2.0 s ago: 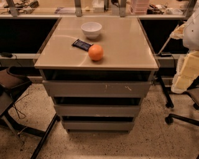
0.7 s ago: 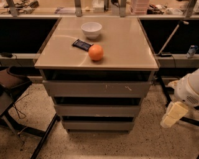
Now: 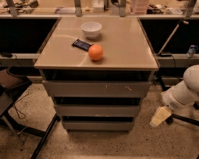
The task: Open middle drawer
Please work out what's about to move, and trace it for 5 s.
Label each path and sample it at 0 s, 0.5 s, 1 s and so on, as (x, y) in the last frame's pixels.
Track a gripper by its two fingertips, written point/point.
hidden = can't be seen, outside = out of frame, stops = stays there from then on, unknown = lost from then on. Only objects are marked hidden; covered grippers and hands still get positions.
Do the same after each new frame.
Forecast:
robot gripper: (152, 125)/(161, 94) (149, 119)/(156, 87) (142, 124)/(150, 90) (130, 139)/(139, 102) (123, 146)/(133, 107) (123, 143)/(133, 105) (126, 140)/(136, 103) (120, 139)/(131, 105) (113, 131)/(126, 102) (113, 129)/(128, 100) (113, 126)/(127, 99)

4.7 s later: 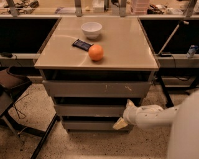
robot gripper: (114, 128)/(128, 100) (112, 125)/(127, 99) (110, 122)/(125, 98) (106, 121)/(120, 98) (102, 121)/(116, 99) (103, 120)/(115, 100) (104, 116)/(113, 102) (106, 113)/(111, 104) (105, 113)/(110, 104) (105, 114)/(109, 105) (105, 116)/(109, 108)

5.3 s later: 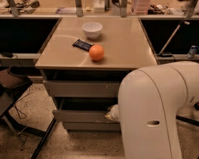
gray drawer: (97, 111) (97, 114) (96, 117) (96, 117) (96, 118) (96, 119) (96, 120) (96, 122) (96, 123) stops
robot gripper: (105, 116)/(108, 109) (105, 121)/(108, 114) (103, 129)/(106, 121) (103, 129)/(106, 122) (103, 132)/(106, 124) (103, 134)/(106, 126) (104, 135)/(106, 127) (104, 140)/(106, 131) (104, 142)/(106, 134) (104, 143)/(107, 135) (104, 144)/(107, 136)

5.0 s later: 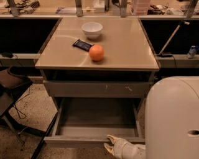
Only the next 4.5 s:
gray drawer: (96, 125) (96, 125) (96, 125) (95, 127) (95, 128) (95, 129) stops
robot gripper: (104, 144)/(107, 136) (104, 145)/(107, 137) (104, 146)/(107, 138) (104, 149)/(107, 141) (104, 151)/(107, 143) (104, 152)/(107, 143) (104, 154)/(107, 145) (104, 154)/(107, 145) (104, 154)/(107, 145) (103, 158)/(110, 139)

